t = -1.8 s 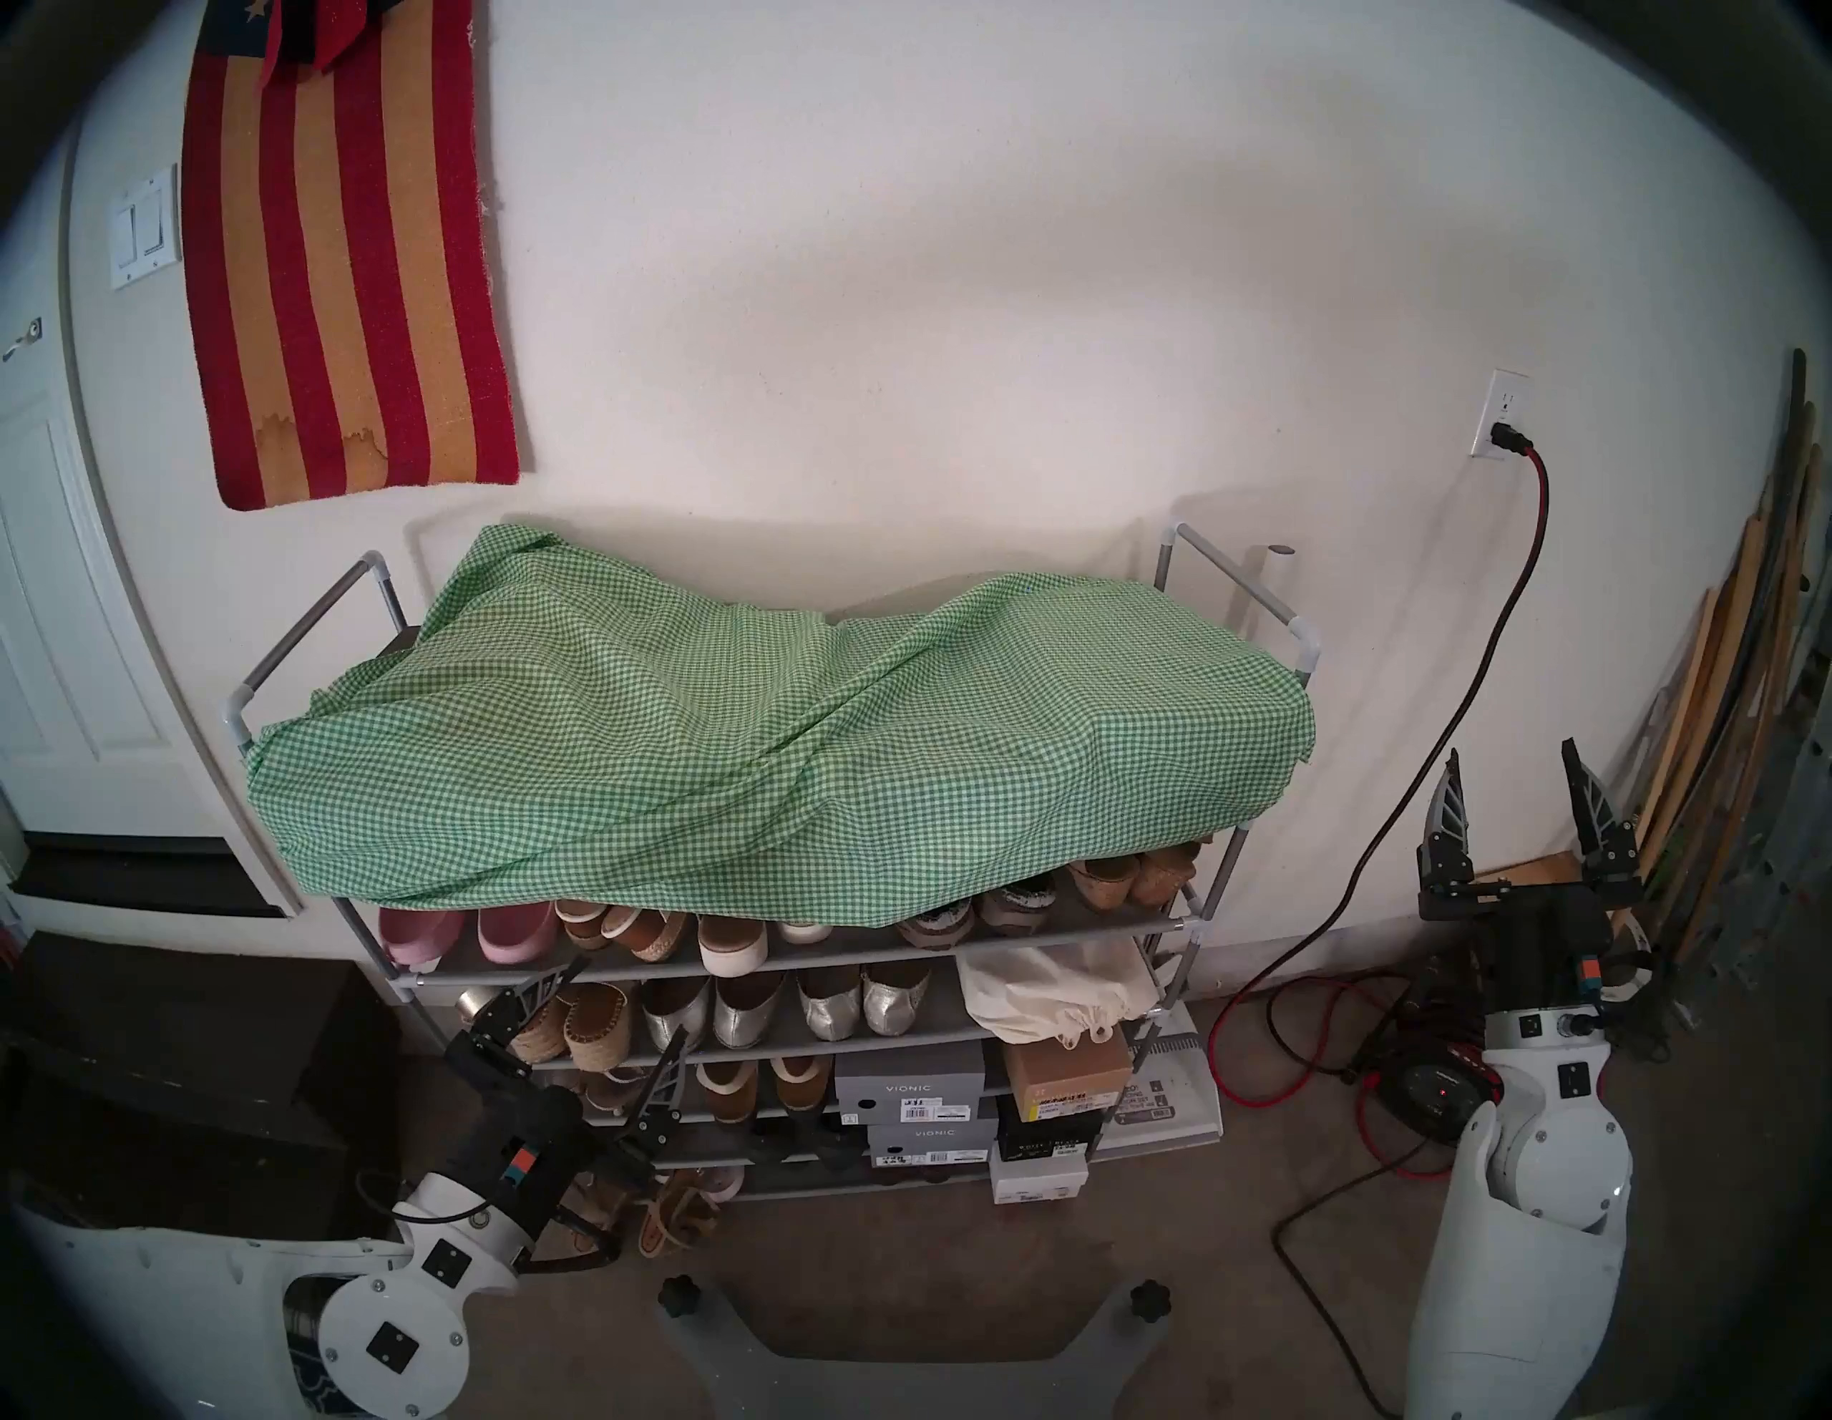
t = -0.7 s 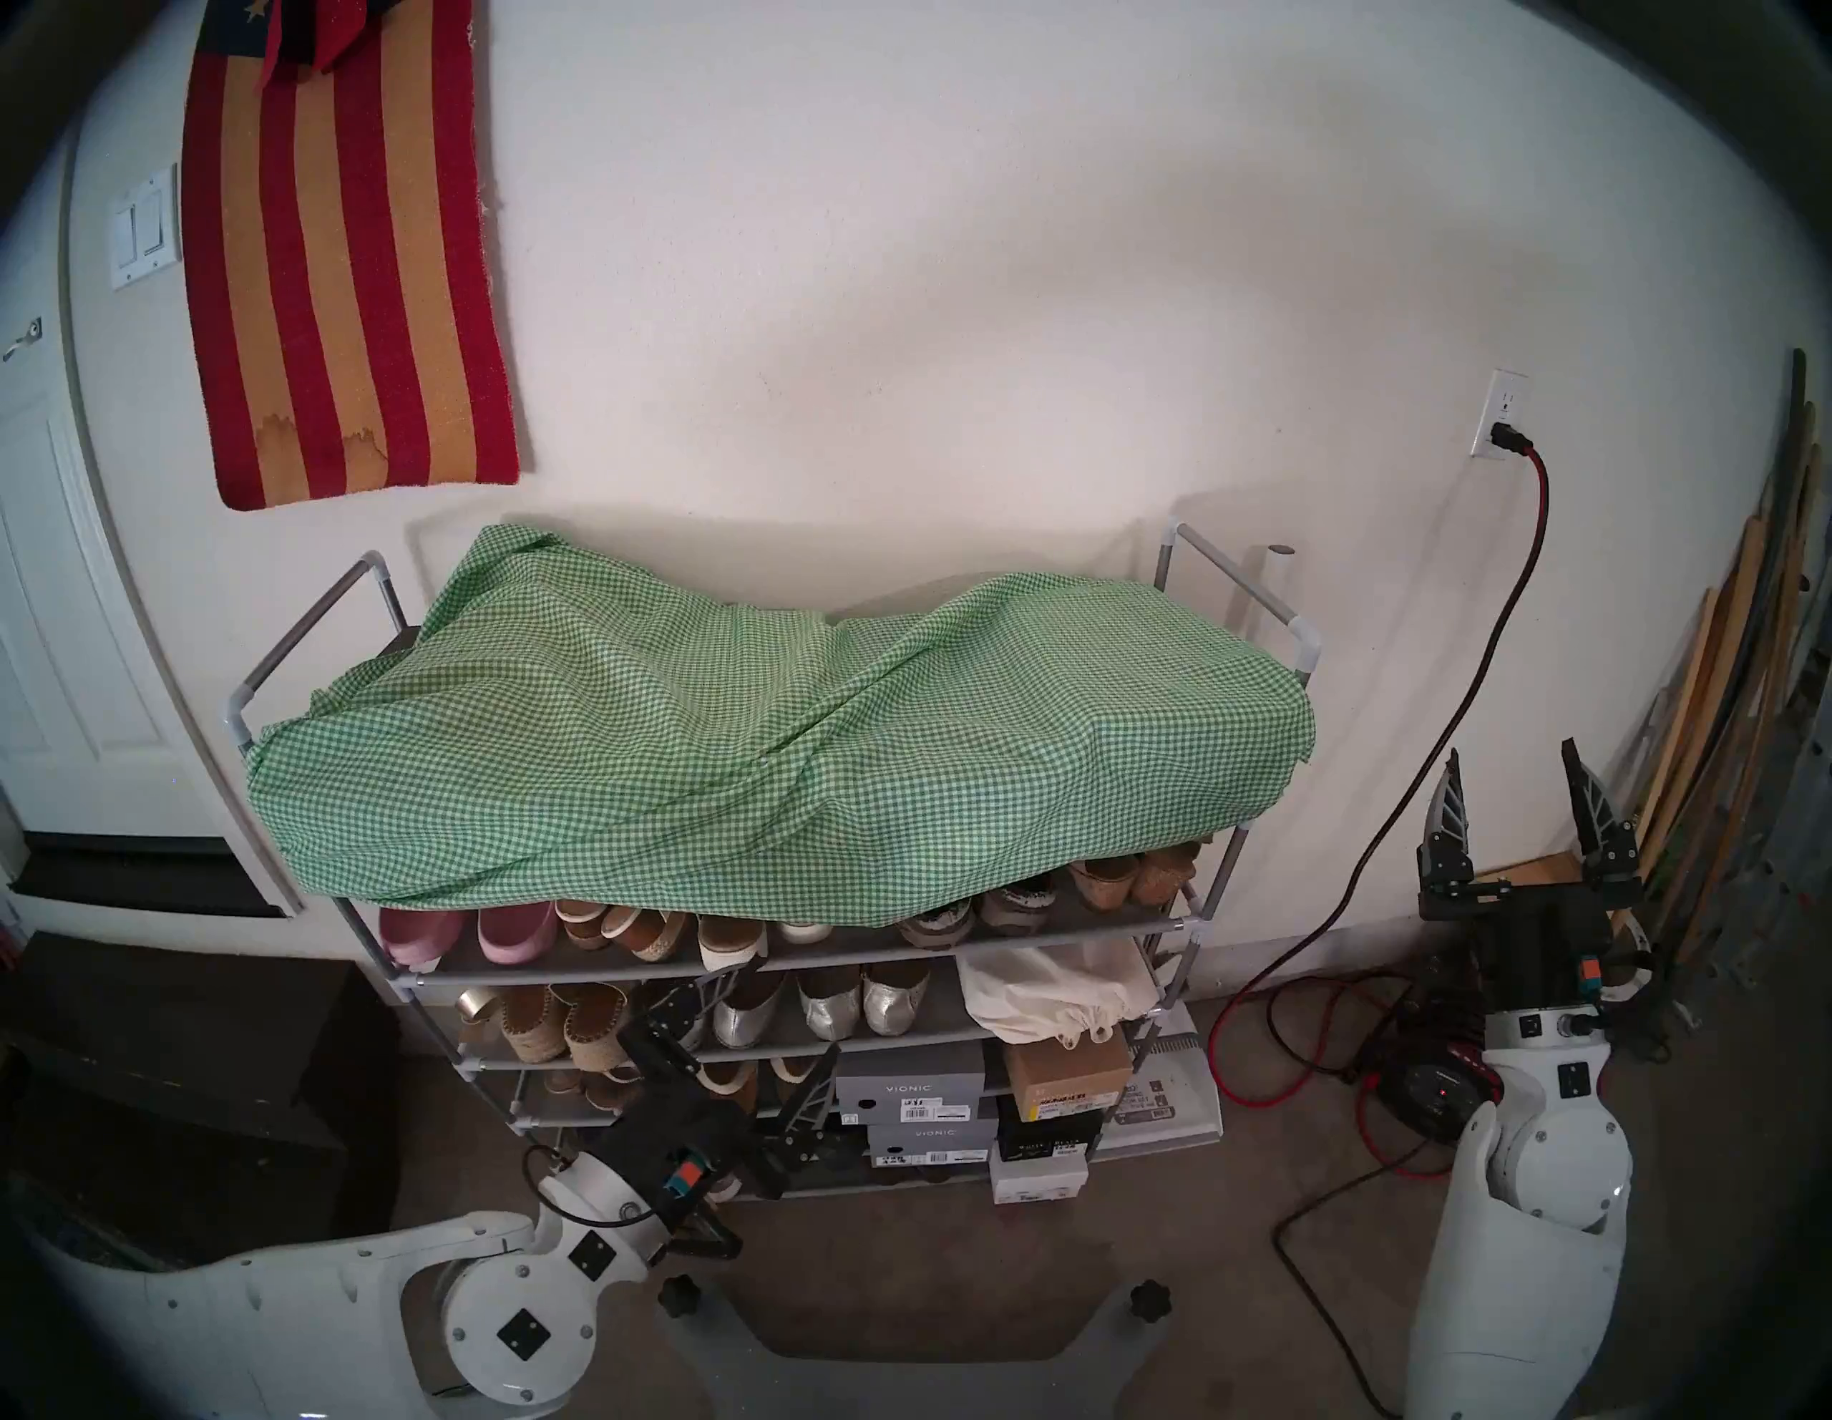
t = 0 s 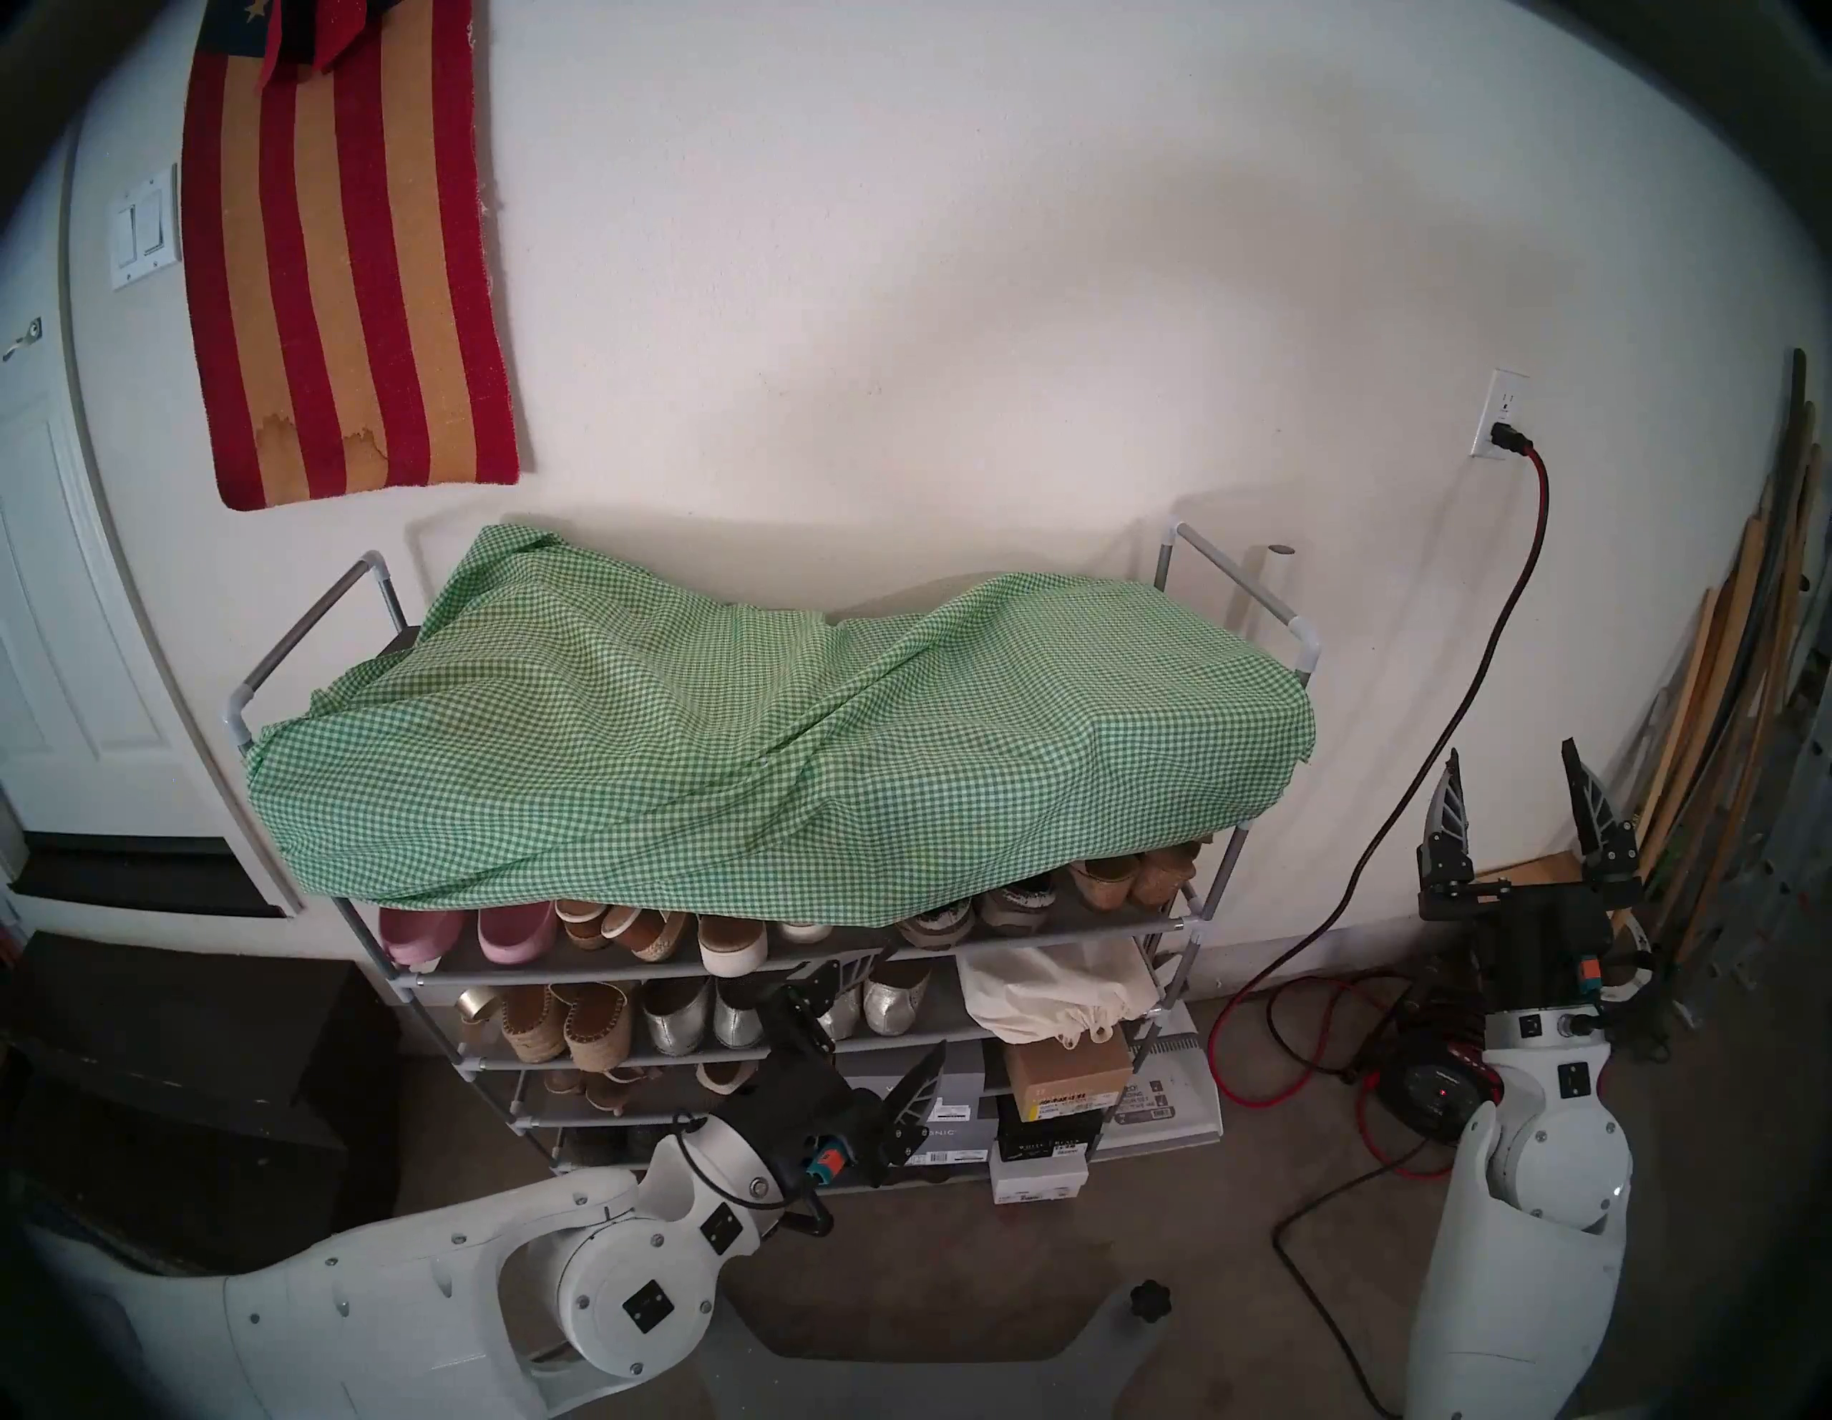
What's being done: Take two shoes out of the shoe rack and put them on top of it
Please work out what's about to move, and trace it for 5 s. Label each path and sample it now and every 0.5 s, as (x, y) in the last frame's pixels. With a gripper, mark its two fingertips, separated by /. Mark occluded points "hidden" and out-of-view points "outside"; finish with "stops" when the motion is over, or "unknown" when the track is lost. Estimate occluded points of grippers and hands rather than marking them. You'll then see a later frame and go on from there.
robot's left gripper: (895, 952)/(942, 1040) (940, 955)/(970, 1042) (960, 953)/(985, 1034) (946, 916)/(972, 992) (918, 889)/(939, 960) (923, 887)/(944, 958) (945, 907)/(965, 977) (916, 882)/(937, 948) (921, 863)/(944, 928) (953, 869)/(975, 935) (970, 886)/(984, 931)

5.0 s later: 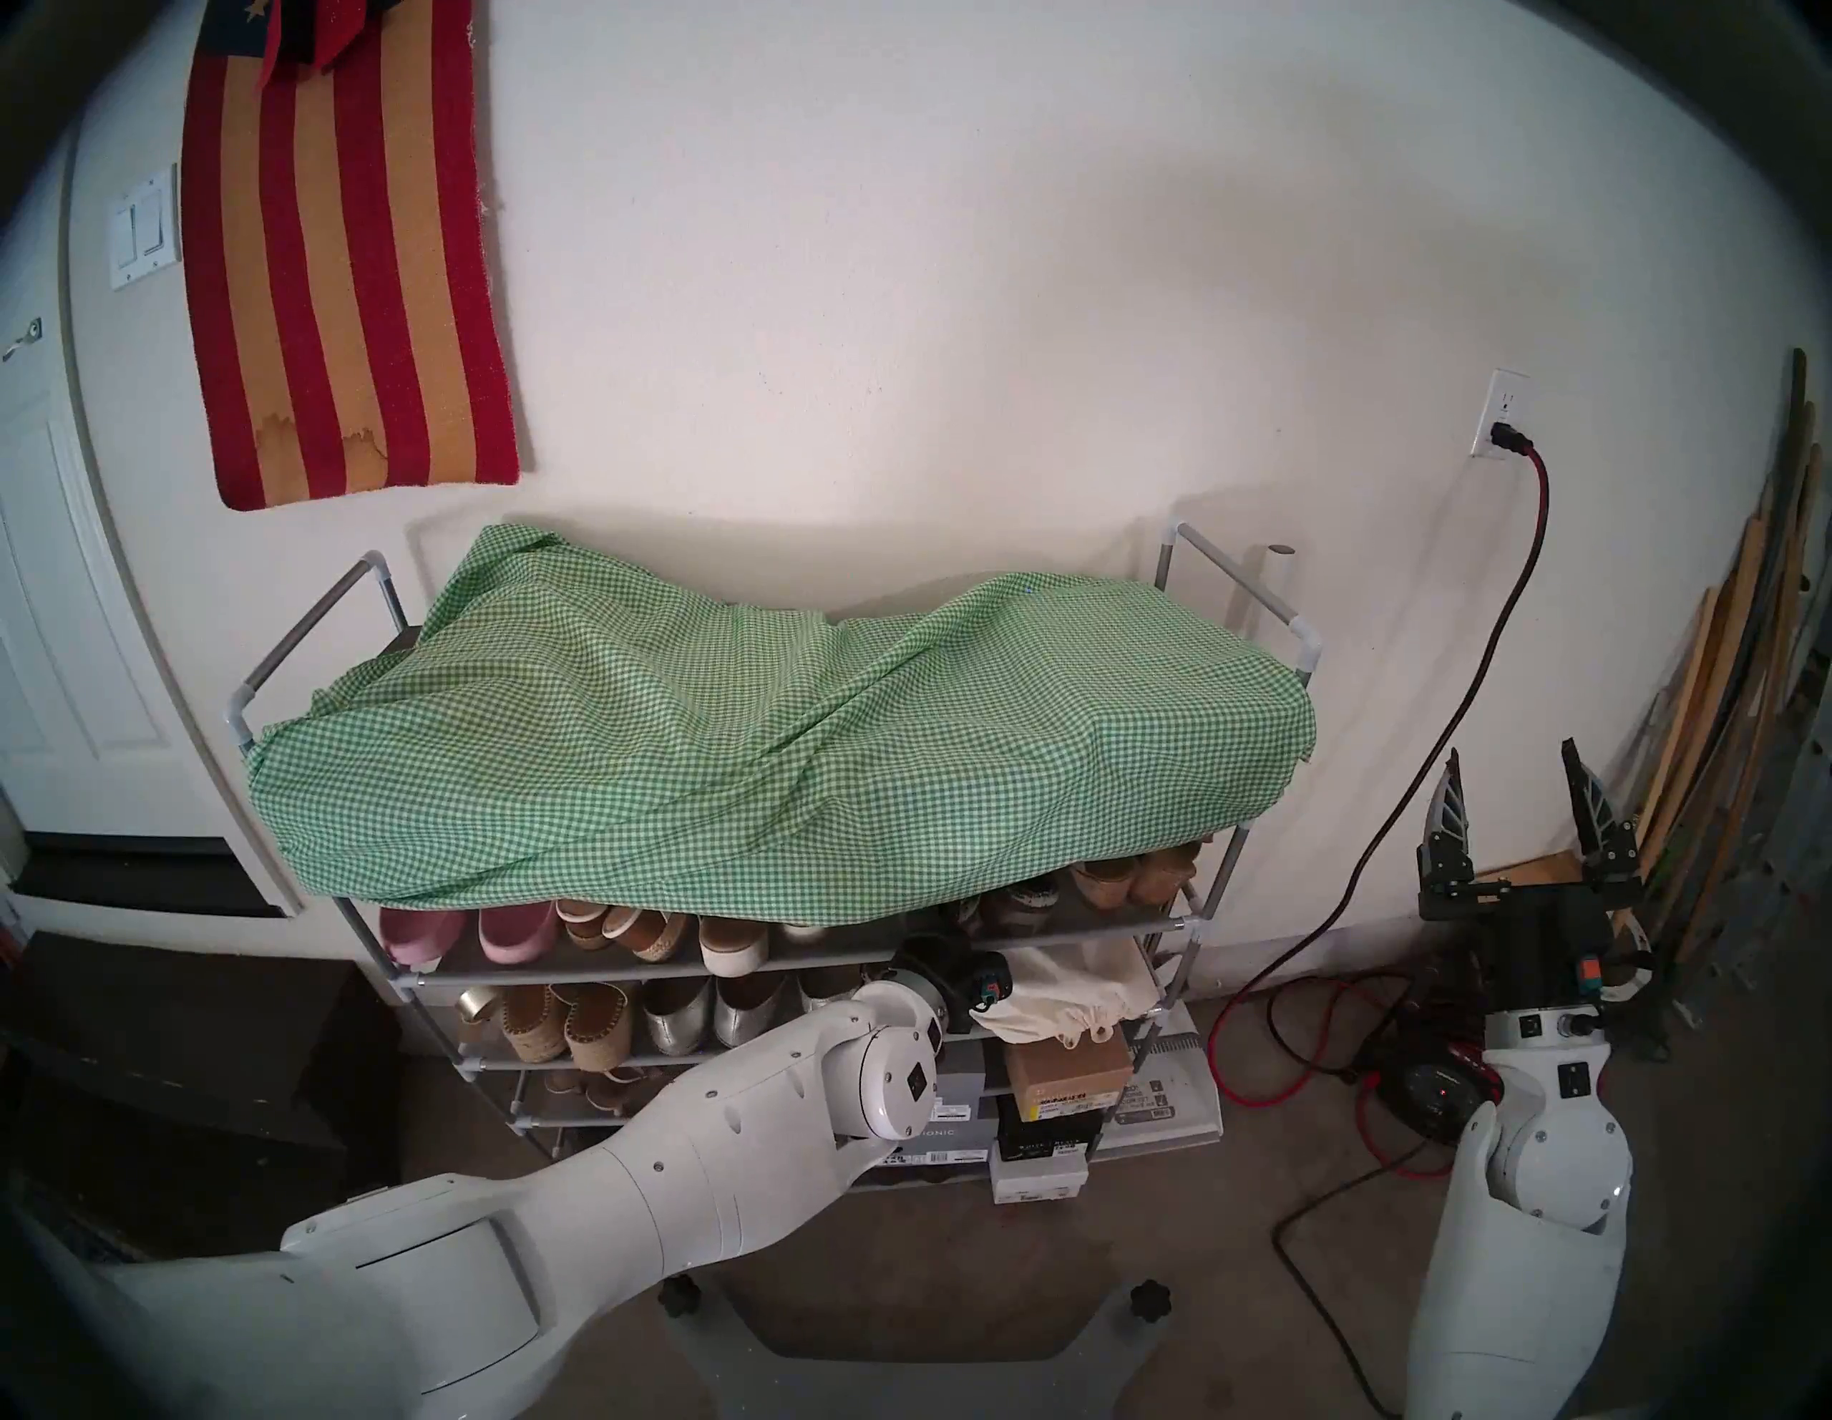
robot's left gripper: (970, 886)/(984, 931) (957, 890)/(972, 932) (946, 902)/(959, 944) (943, 907)/(954, 949) (919, 886)/(939, 951) (929, 885)/(952, 954) (943, 880)/(966, 952) (939, 883)/(961, 955) (935, 882)/(958, 953) (928, 873)/(952, 943) (935, 868)/(954, 937)

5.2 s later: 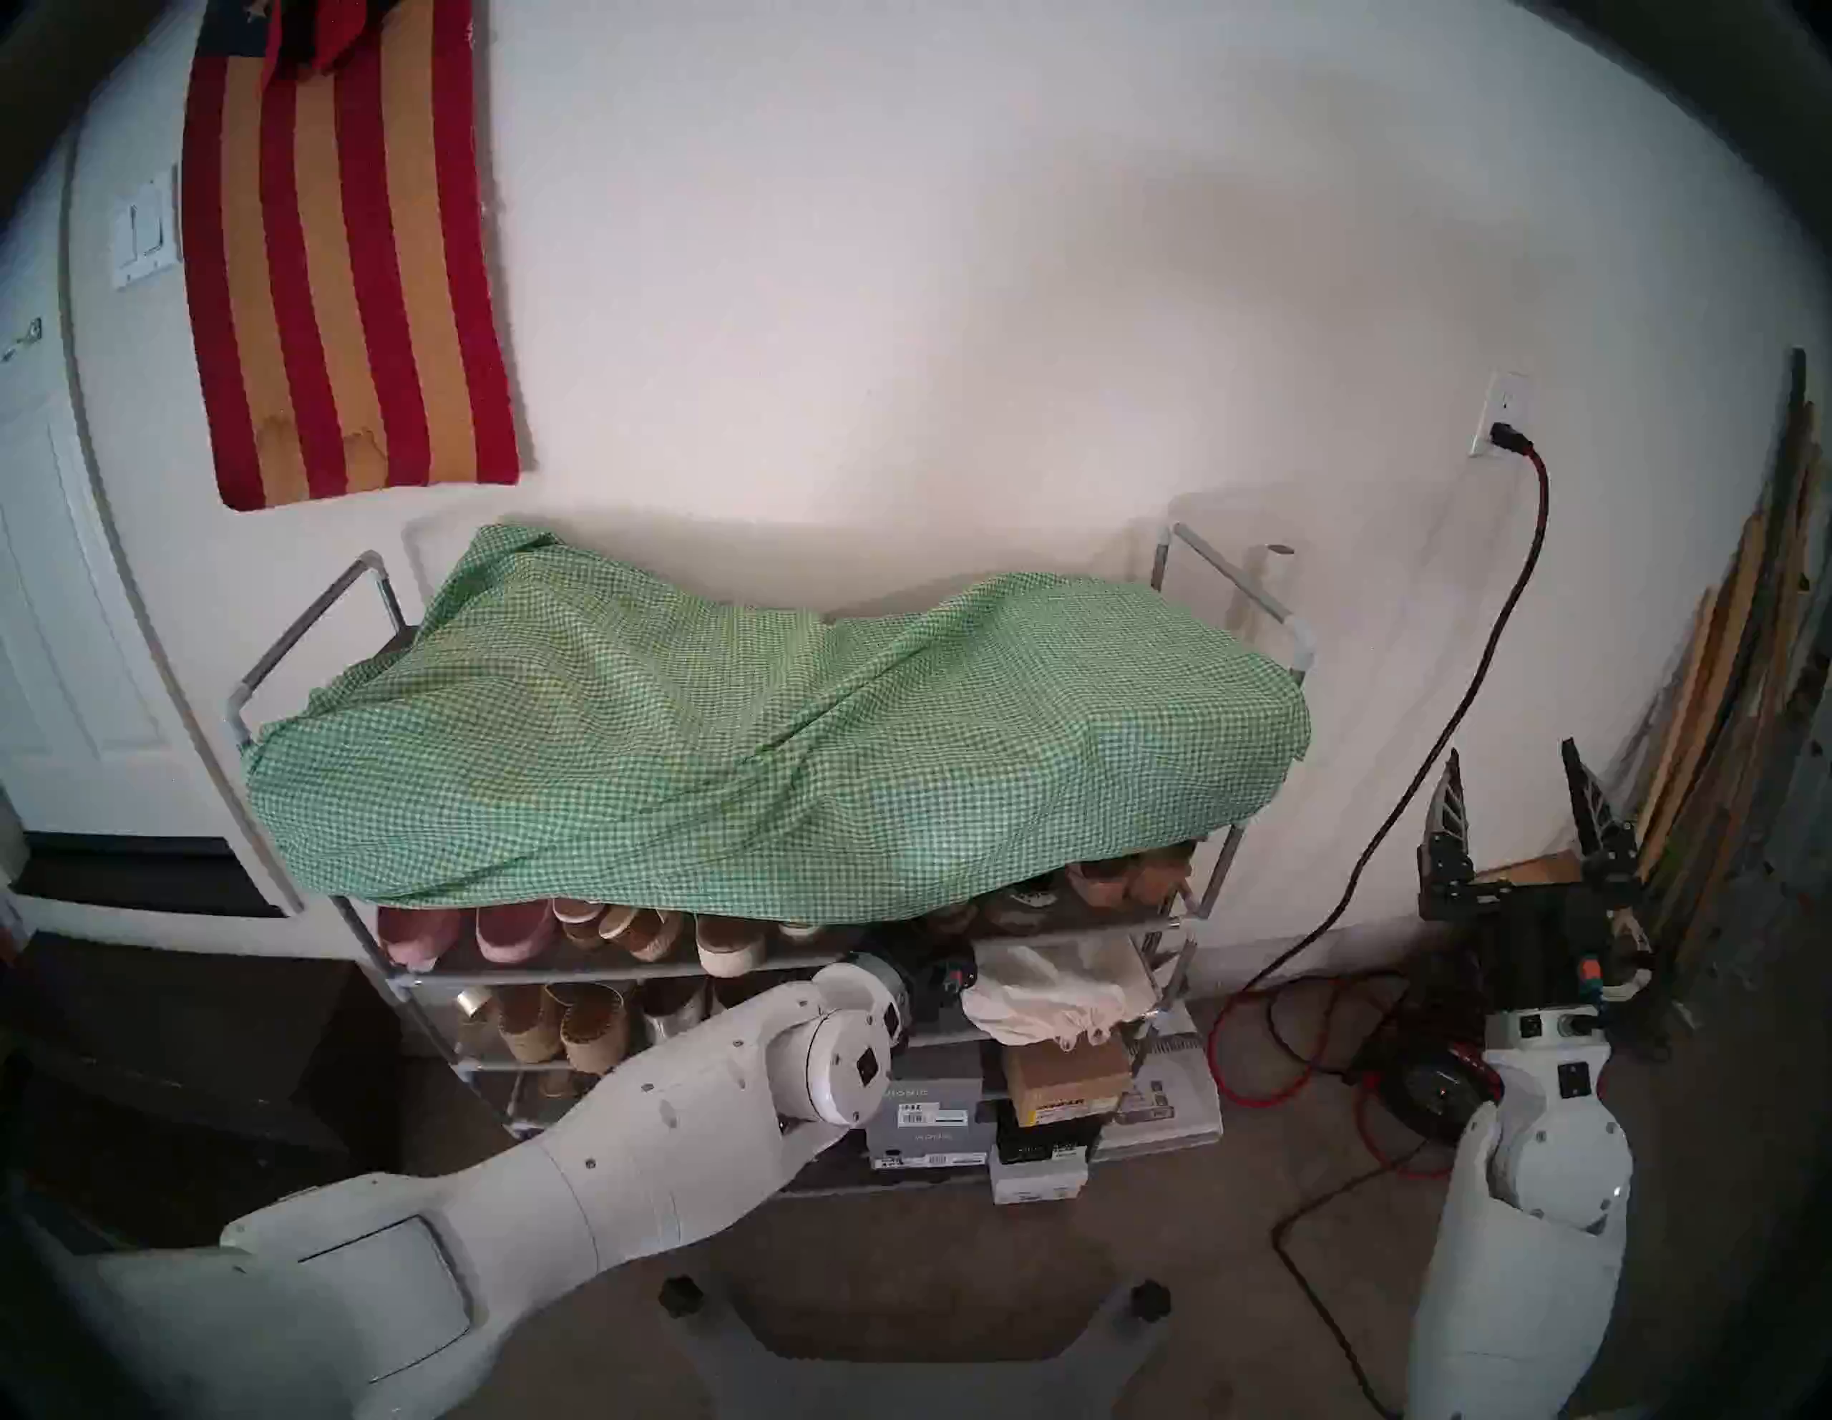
brown slip-on shoe: (939, 887) (936, 880) (932, 890) (927, 909) (918, 950) (885, 1011) (828, 1059) (759, 1059) (693, 1053) (698, 1114) (698, 1082)
robot's left gripper: (941, 861)/(960, 930) (946, 832)/(964, 898) (932, 869)/(940, 898) (950, 903)/(959, 934) (954, 976)/(964, 1009) (918, 1060)/(928, 1096) (871, 1149)/(882, 1187) (780, 1141)/(794, 1179) (714, 1138)/(728, 1177) (702, 1209)/(715, 1250) (682, 1197)/(695, 1237)

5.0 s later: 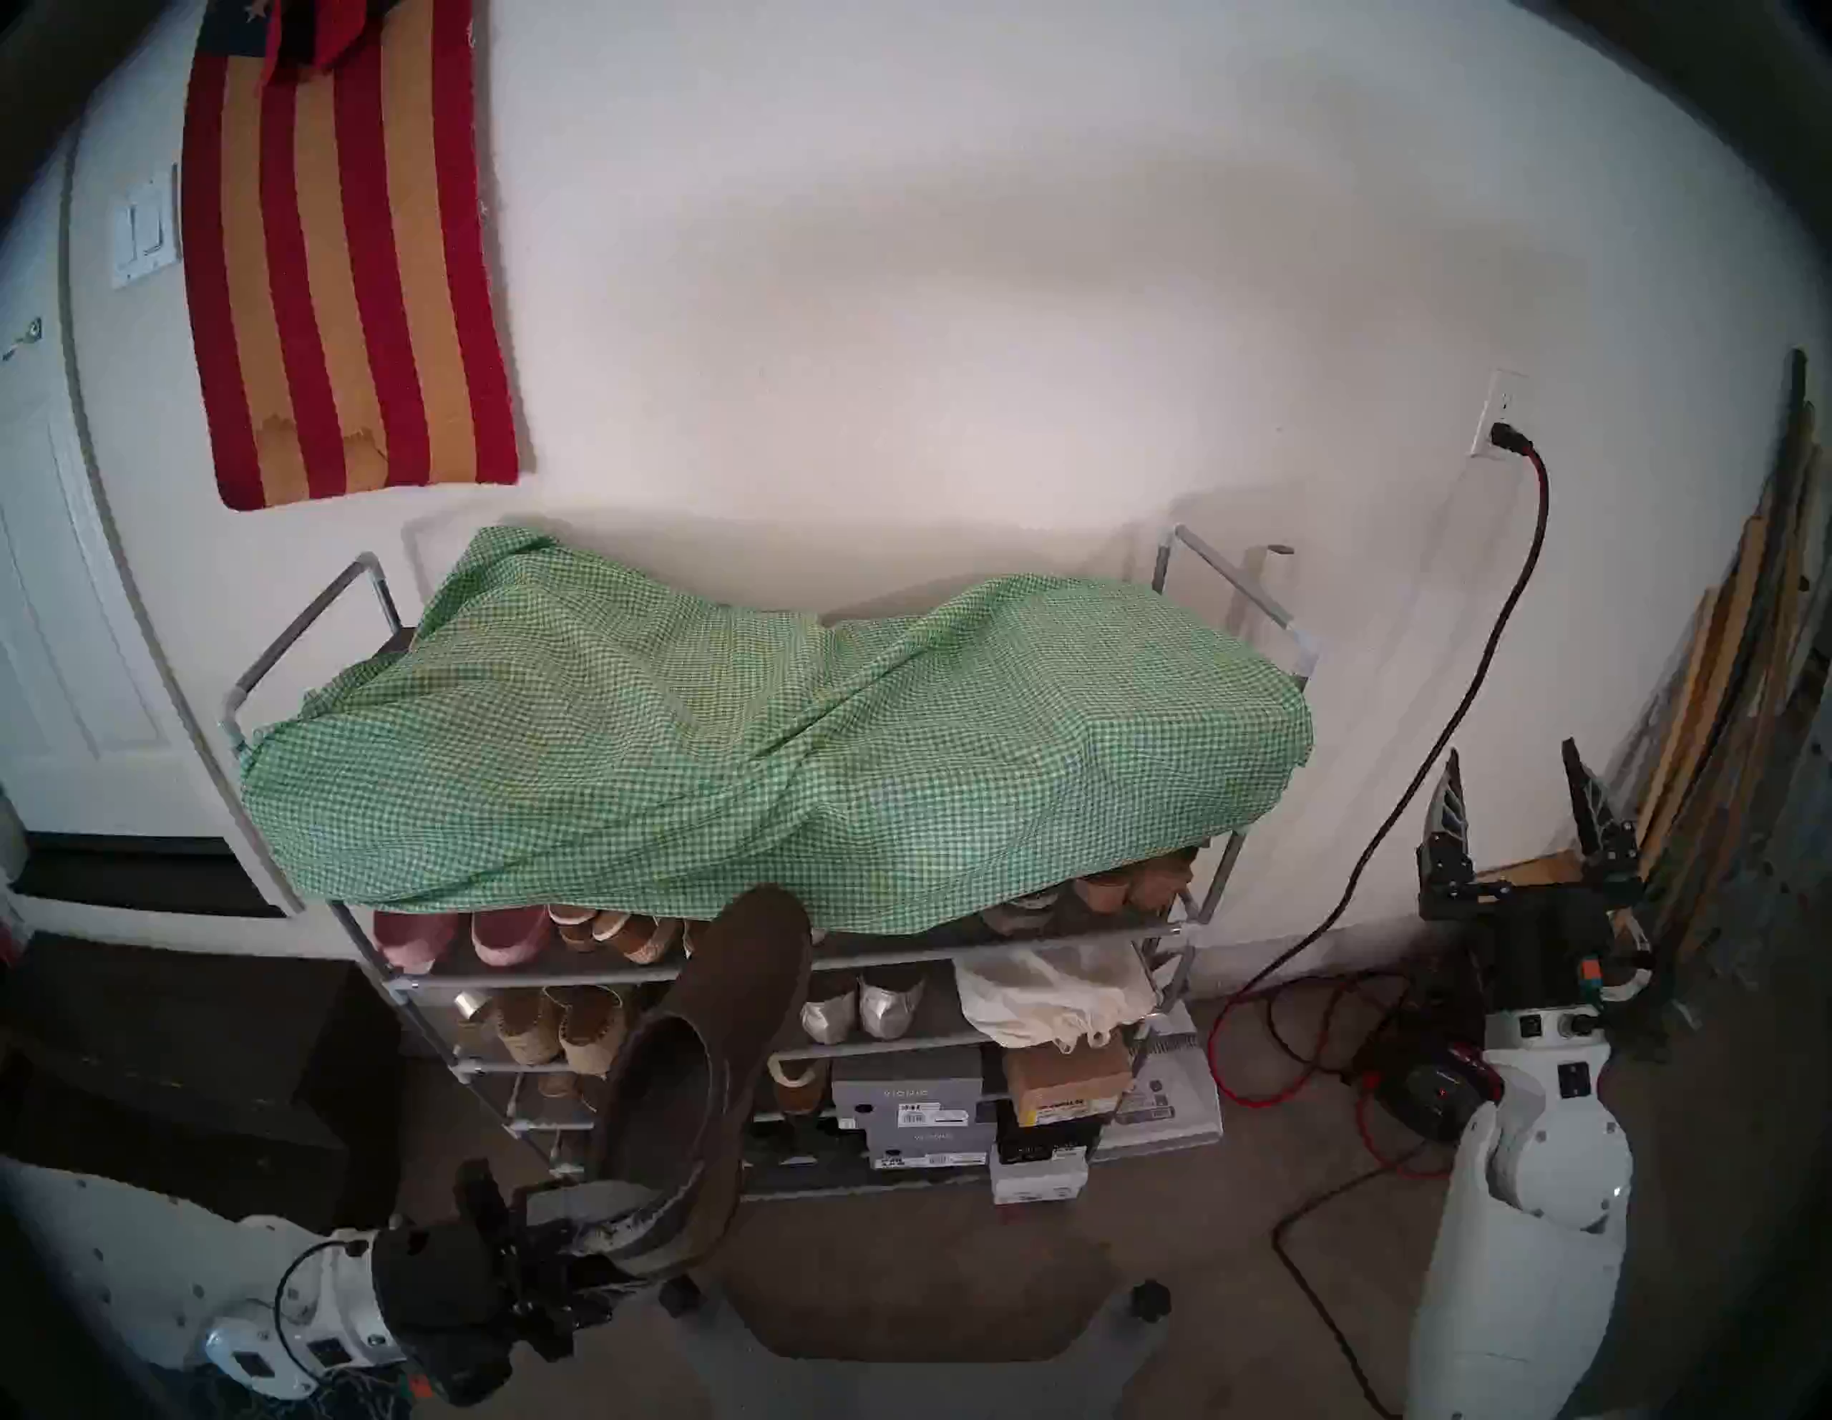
brown slip-on shoe: (698, 1082) (698, 1011) (696, 945) (698, 838) (649, 667) (615, 518) (632, 459) (645, 479) (640, 530) (619, 589) (595, 650)
robot's left gripper: (682, 1197)/(695, 1237) (661, 1138)/(676, 1176) (643, 1080)/(659, 1118) (646, 980)/(662, 1019) (620, 803)/(647, 848) (596, 639)/(634, 689) (632, 570)/(659, 620) (656, 562)/(669, 609) (663, 586)/(669, 633) (660, 629)/(664, 677) (617, 674)/(622, 718)

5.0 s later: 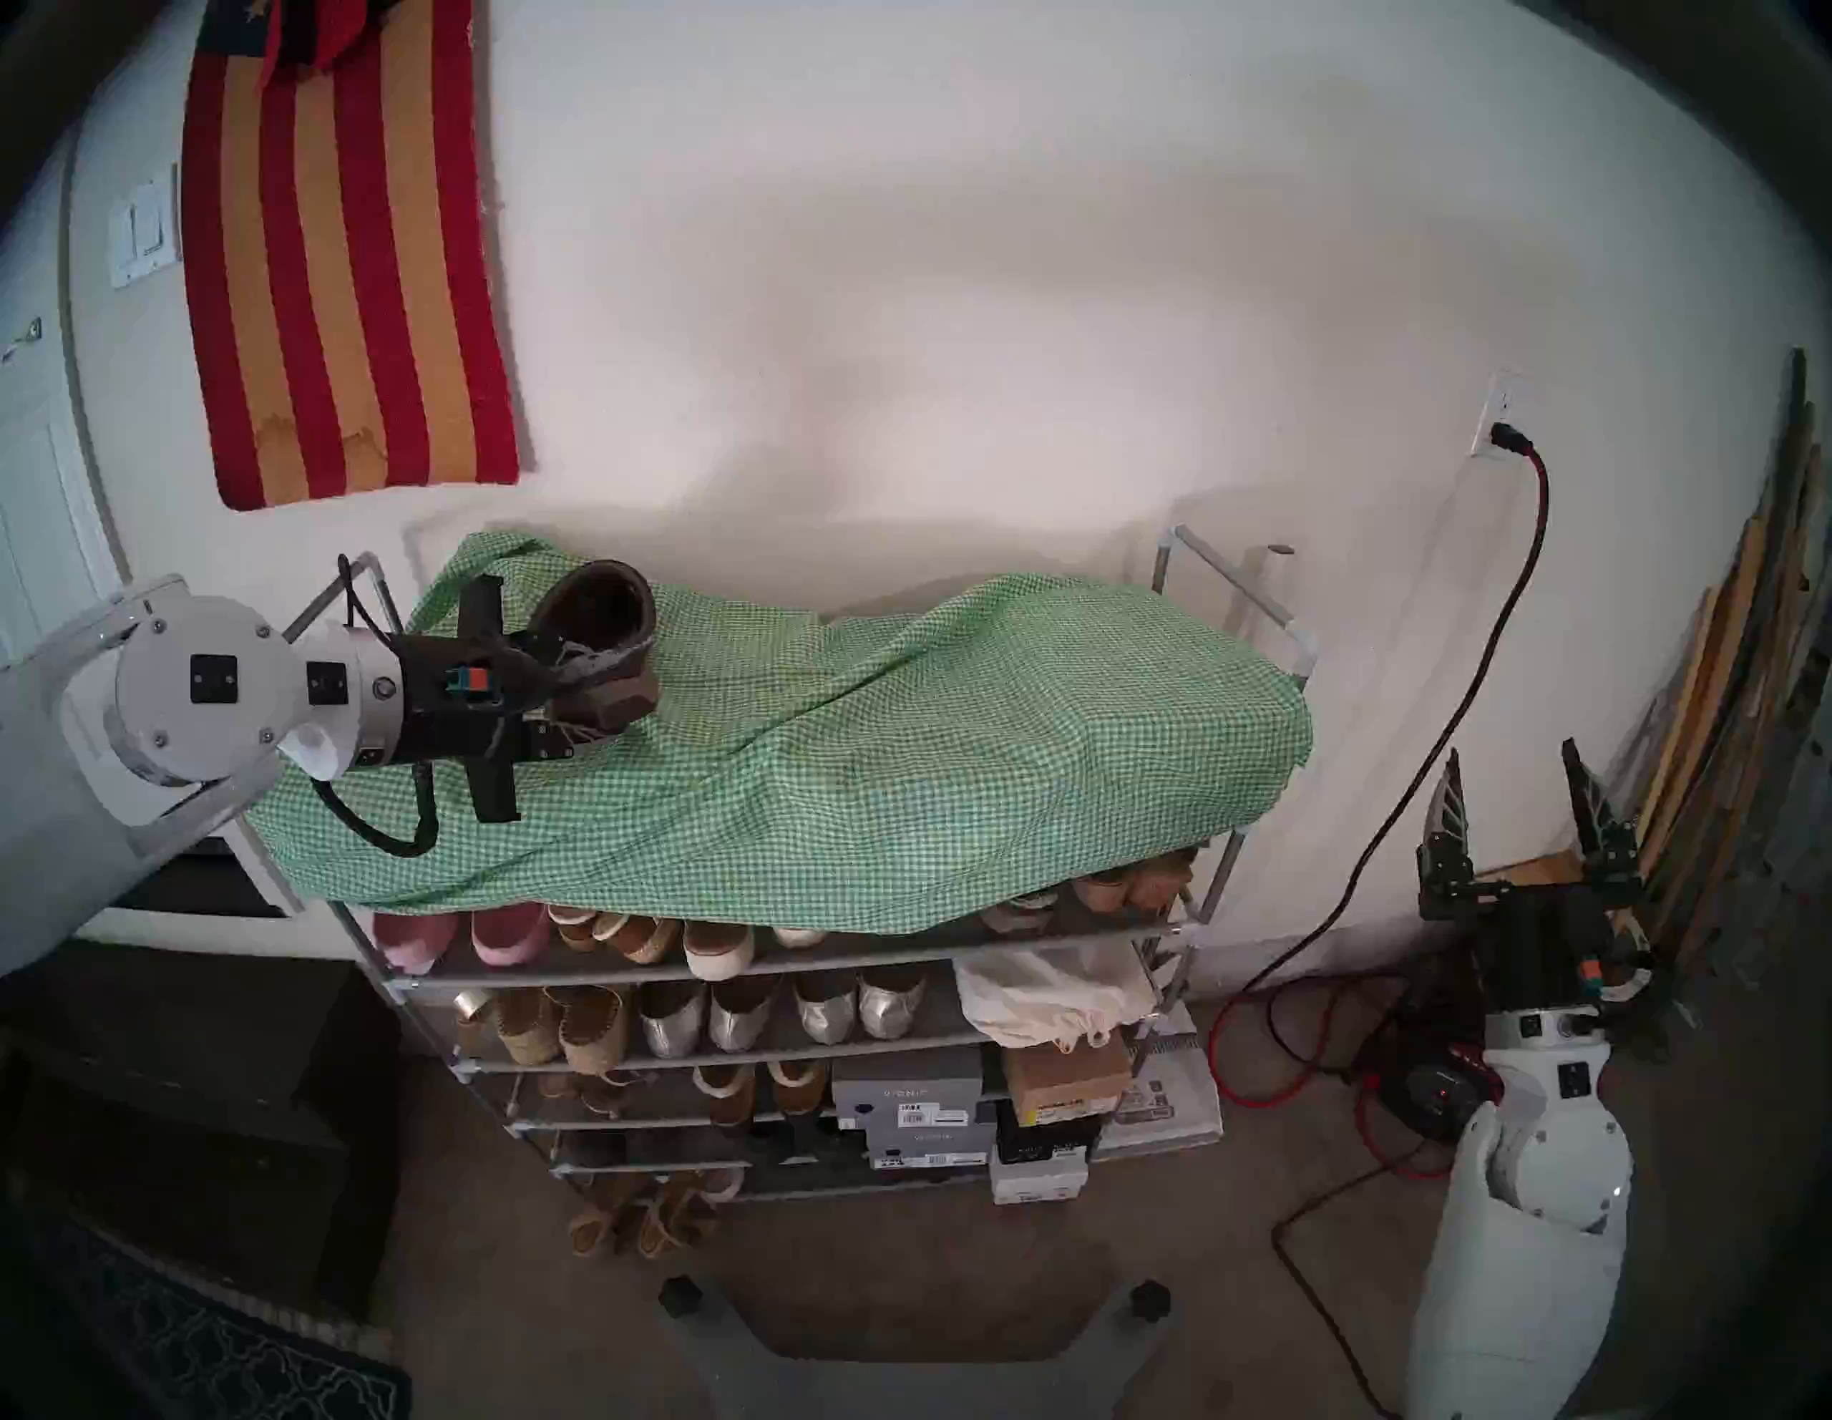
robot's left gripper: (617, 674)/(622, 718) (613, 635)/(625, 744) (623, 653)/(616, 769) (580, 675)/(553, 794) (558, 695)/(523, 827) (473, 533)/(479, 684) (467, 601)/(504, 730) (460, 691)/(521, 795) (436, 755)/(516, 841) (381, 782)/(482, 849) (328, 790)/(450, 838)

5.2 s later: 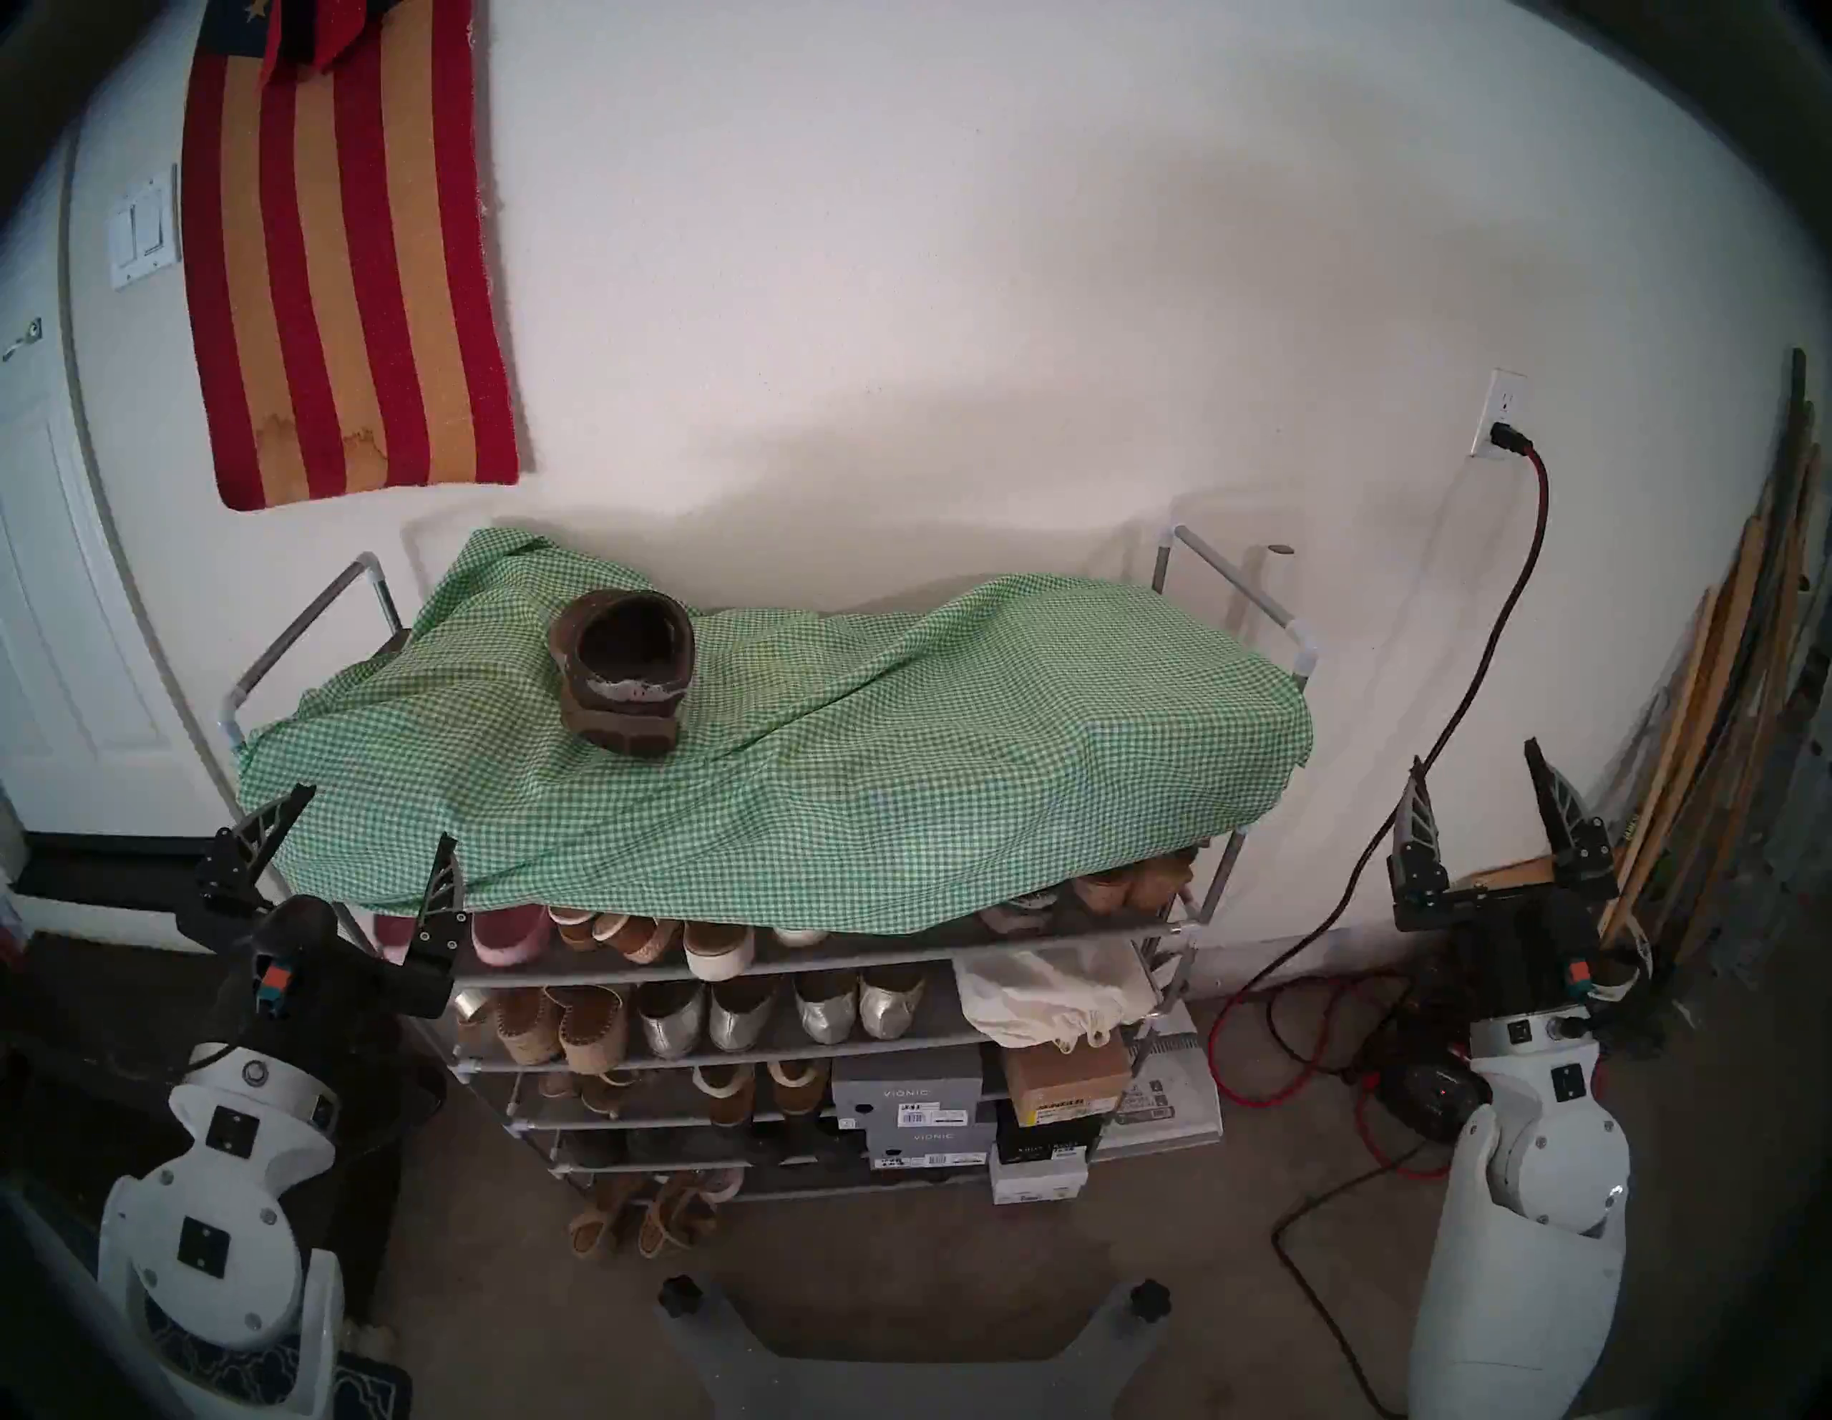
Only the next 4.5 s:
robot's right gripper: (1529, 753)/(1419, 765) (1416, 820)/(1317, 862) (1316, 913)/(1235, 984) (1314, 929)/(1233, 1000) (1238, 956)/(1168, 1045) (1119, 1036)/(1073, 1144) (1078, 1027)/(1044, 1128) (1062, 982)/(1029, 1077) (1054, 942)/(1024, 1032) (1066, 891)/(1041, 976)

